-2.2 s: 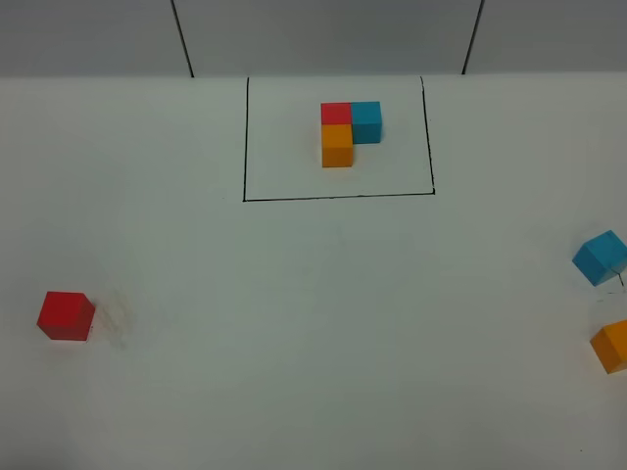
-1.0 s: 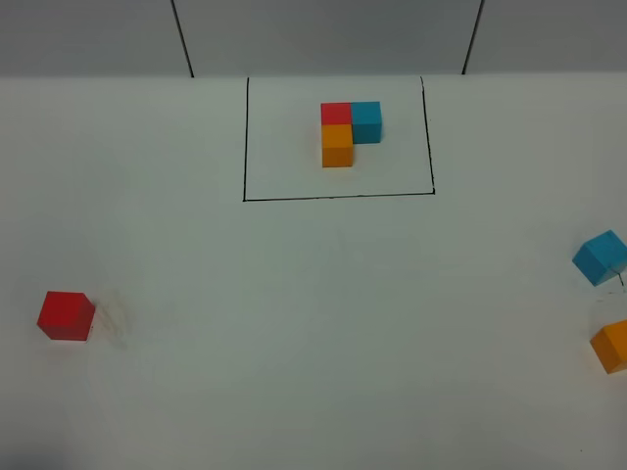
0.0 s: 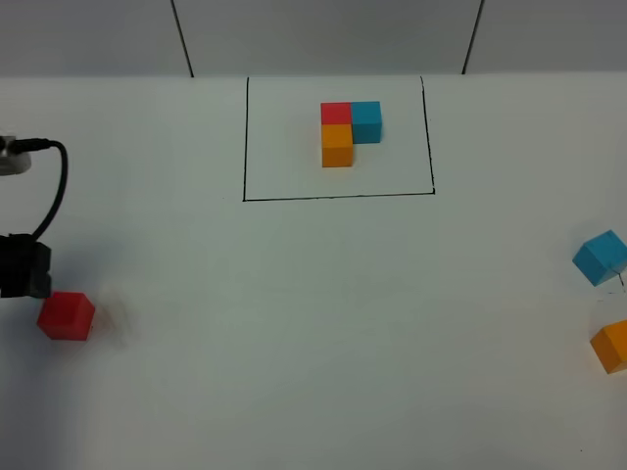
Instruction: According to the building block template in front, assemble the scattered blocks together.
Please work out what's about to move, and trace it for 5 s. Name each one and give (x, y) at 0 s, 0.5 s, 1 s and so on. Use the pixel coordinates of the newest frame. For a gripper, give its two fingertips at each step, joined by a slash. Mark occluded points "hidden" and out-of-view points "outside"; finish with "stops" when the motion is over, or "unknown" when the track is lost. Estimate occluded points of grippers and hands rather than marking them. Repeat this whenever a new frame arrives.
red cube: (67, 315) (67, 315) (67, 315) (67, 315) (67, 315) (86, 308) (182, 271) (266, 243) (301, 248) (326, 252) (326, 253)
left gripper: (41, 296)/(0, 296) (73, 297)/(5, 301) (103, 312)/(32, 312) (95, 315)/(25, 315) (96, 315)/(27, 315) (114, 318)/(56, 313) (193, 290)/(171, 265) (264, 270)/(269, 228) (301, 276)/(303, 234) (327, 282)/(327, 239) (328, 278)/(328, 227)

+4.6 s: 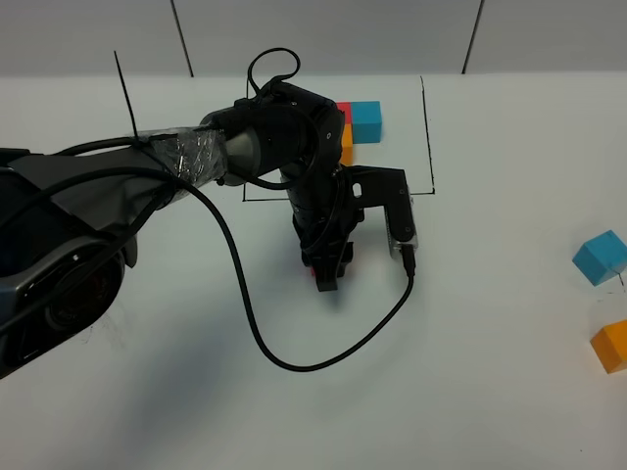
left gripper: (327, 283)/(327, 240) (328, 276)/(328, 222) (284, 199)/(299, 166) (34, 70)/(57, 40) outside outside outside outside outside outside outside

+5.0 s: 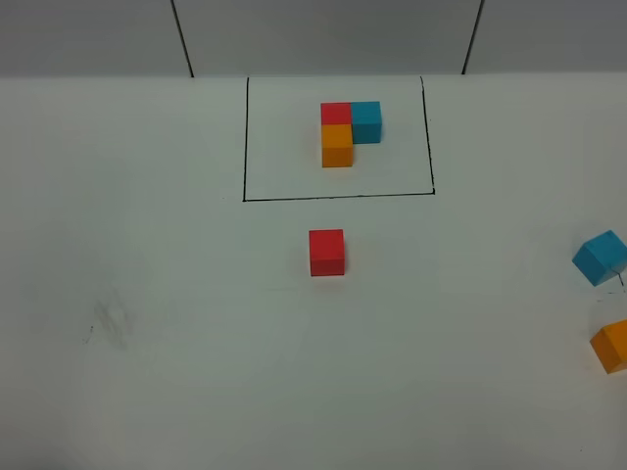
blue cube: (601, 258) (601, 258) (601, 258) (601, 258) (601, 258) (601, 258) (601, 257) (579, 254) (514, 249) (431, 244) (379, 238)
right gripper: outside outside (622, 253)/(625, 221) (603, 253)/(625, 221) (593, 261)/(625, 229) (581, 272)/(625, 238) (581, 274)/(618, 245) (566, 272)/(592, 243) (506, 269)/(523, 237) (430, 265)/(437, 231) (381, 260)/(383, 224)

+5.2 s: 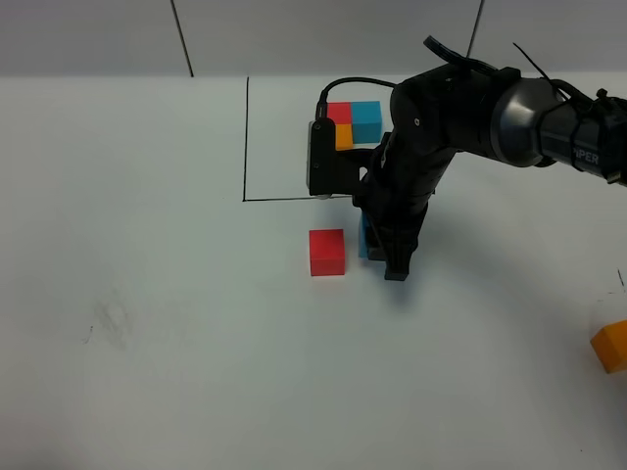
blue cube: (376, 236) (369, 240) (362, 245) stops
right gripper: (378, 258)/(381, 222) (371, 262)/(374, 226) (363, 267)/(366, 232) (363, 277)/(365, 240) (363, 277)/(366, 233) (405, 250)/(419, 200) (498, 251)/(530, 217) (584, 329)/(625, 316) (594, 347)/(625, 333) (582, 363)/(625, 347) (596, 359)/(625, 345)

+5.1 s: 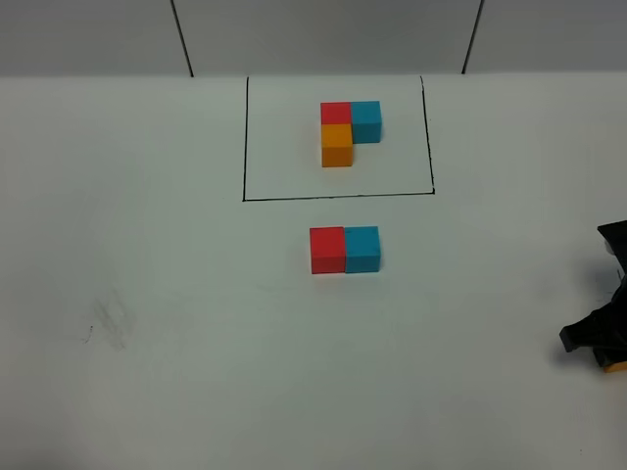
orange cube: (616, 347) (598, 279) (478, 301) (412, 310) (352, 300) (330, 297) (326, 291) (327, 283) (326, 280) stops
right gripper: (599, 358)/(625, 345) (578, 292)/(622, 286) (458, 306)/(506, 314) (386, 317)/(437, 322) (327, 309)/(376, 309) (305, 307)/(353, 305) (302, 302)/(349, 299) (304, 294)/(351, 291) (303, 291)/(350, 289) (305, 278)/(351, 278) (341, 196)/(382, 203)

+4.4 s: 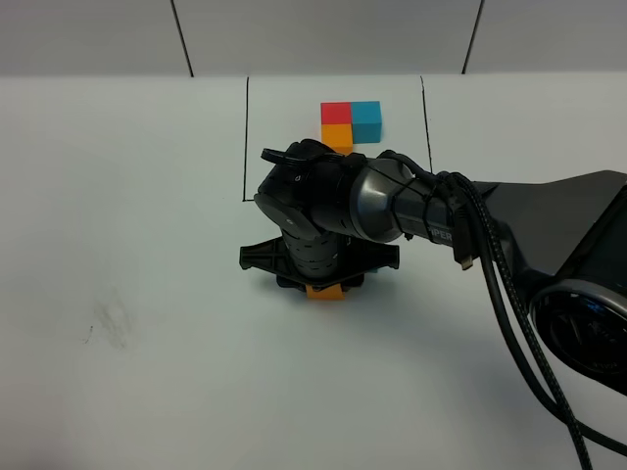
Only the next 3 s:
right gripper: (301, 288)/(348, 287) (337, 206)/(378, 212) (373, 124)/(409, 137) (402, 59)/(433, 77) outside outside outside

